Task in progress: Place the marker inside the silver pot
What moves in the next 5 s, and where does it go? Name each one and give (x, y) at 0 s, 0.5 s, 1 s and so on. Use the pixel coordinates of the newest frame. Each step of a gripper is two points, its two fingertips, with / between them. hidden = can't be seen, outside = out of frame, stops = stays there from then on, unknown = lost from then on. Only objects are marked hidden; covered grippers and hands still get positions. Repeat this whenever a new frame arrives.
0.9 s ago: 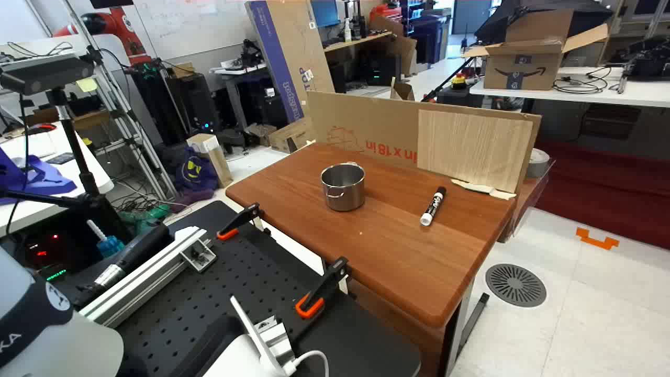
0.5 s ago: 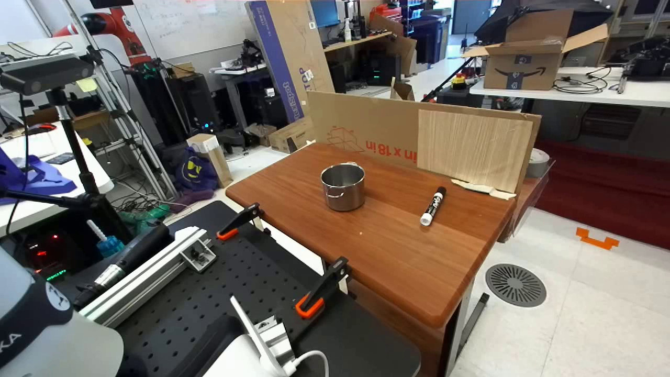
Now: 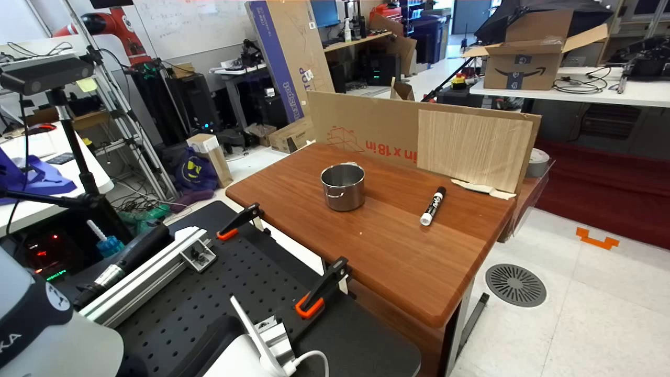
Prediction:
black and white marker: (433, 206) (433, 206) (433, 206) (433, 206) (433, 206) (433, 206) (433, 206) (436, 207) (441, 208) (441, 205) (445, 183)
gripper: outside (304, 3)/(255, 2) (397, 51)/(344, 44) (426, 110)/(379, 96) (457, 156)/(411, 139) (468, 186)/(425, 167) (468, 197)/(429, 177) (463, 201)/(429, 182) (461, 210)/(435, 197) (457, 203)/(449, 199) (467, 183)/(459, 179)

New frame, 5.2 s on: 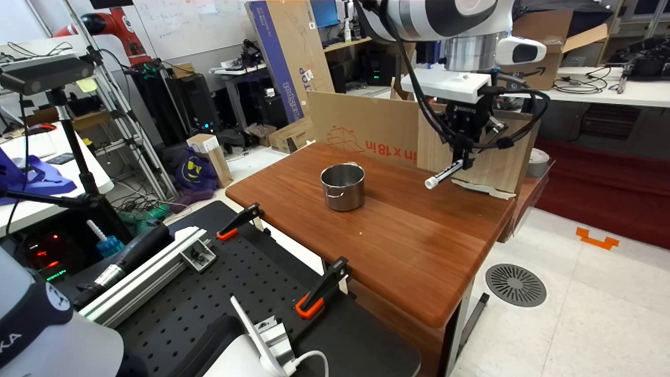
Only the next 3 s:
black and white marker: (447, 173) (422, 164) (394, 162) (364, 161) (353, 170) stops
gripper: (467, 169)/(459, 166) (444, 155)/(437, 152) (411, 148)/(404, 145) (381, 148)/(374, 145) (370, 157)/(364, 155) (374, 160)/(354, 153) (379, 154)/(349, 144)

